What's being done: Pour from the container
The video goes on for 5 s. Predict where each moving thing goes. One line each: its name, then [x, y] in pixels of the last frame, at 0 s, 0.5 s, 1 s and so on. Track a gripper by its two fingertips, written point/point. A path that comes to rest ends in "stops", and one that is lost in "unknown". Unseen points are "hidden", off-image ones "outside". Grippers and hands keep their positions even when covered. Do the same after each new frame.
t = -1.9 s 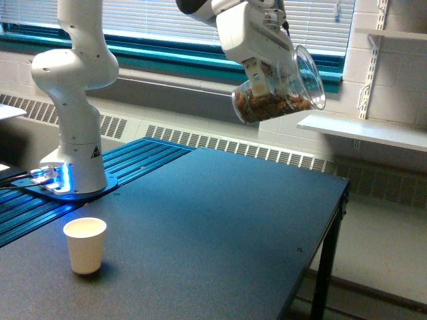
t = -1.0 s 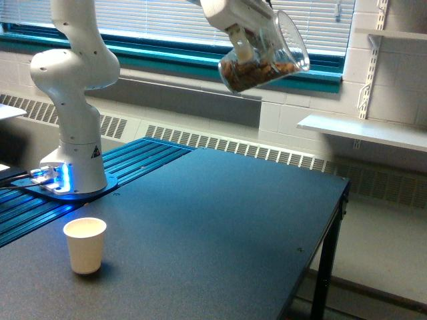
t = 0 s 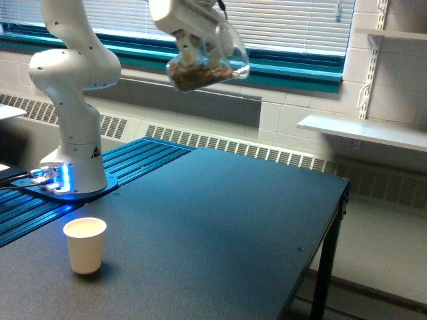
clear glass container: [209, 58] [172, 67] [152, 85] [133, 104] [117, 121] [116, 133] [110, 143] [99, 148] [96, 155] [96, 165] [94, 173]
brown almonds: [196, 75] [160, 83] [145, 99] [131, 116] [119, 131] [118, 143] [111, 151] [98, 155] [94, 161] [94, 171] [91, 179]
gripper: [204, 68]/[206, 69] [167, 76]/[171, 77] [122, 88]/[126, 88] [110, 99]/[114, 100] [108, 126]/[112, 126] [107, 140]/[111, 140] [105, 147]/[109, 147] [90, 151]/[93, 151] [87, 155]/[91, 155] [89, 166]/[92, 165] [85, 173]/[89, 173]

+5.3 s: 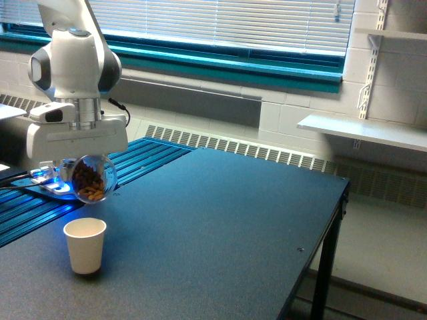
clear glass container: [91, 177] [87, 182] [88, 186] [83, 190] [84, 193] [86, 196] [85, 198] [79, 198] [82, 198] [86, 198] [88, 198]
brown almonds: [87, 183] [84, 188] [85, 192] [79, 196] [80, 199] [83, 204] [82, 207] [77, 209] [80, 211] [83, 212] [86, 214]
gripper: [82, 175]/[86, 175] [78, 180]/[82, 180] [79, 184]/[83, 184] [74, 188]/[78, 187] [73, 191]/[77, 191] [78, 194]/[82, 193] [76, 195]/[79, 195] [70, 196]/[74, 195] [71, 196]/[74, 195] [74, 195]/[78, 195] [80, 196]/[84, 195]

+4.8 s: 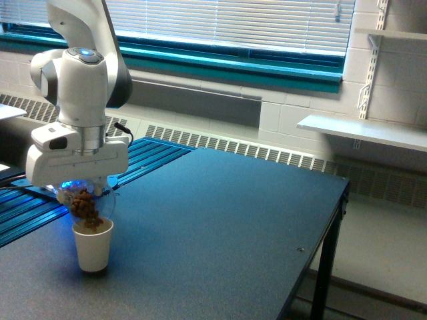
clear glass container: [88, 198] [89, 198] [90, 197] [89, 195] [92, 193] [91, 192] [90, 191] [94, 191] [97, 194] stops
brown almonds: [85, 213] [87, 215] [88, 216] [88, 218] [89, 219] [88, 220] [87, 220] [90, 221] [93, 224] [95, 229] [95, 238]
gripper: [78, 196]/[81, 195] [81, 195]/[85, 195] [80, 195]/[84, 194] [79, 193]/[83, 193] [81, 192]/[85, 191] [81, 190]/[84, 189] [77, 188]/[81, 188] [81, 187]/[85, 186] stops

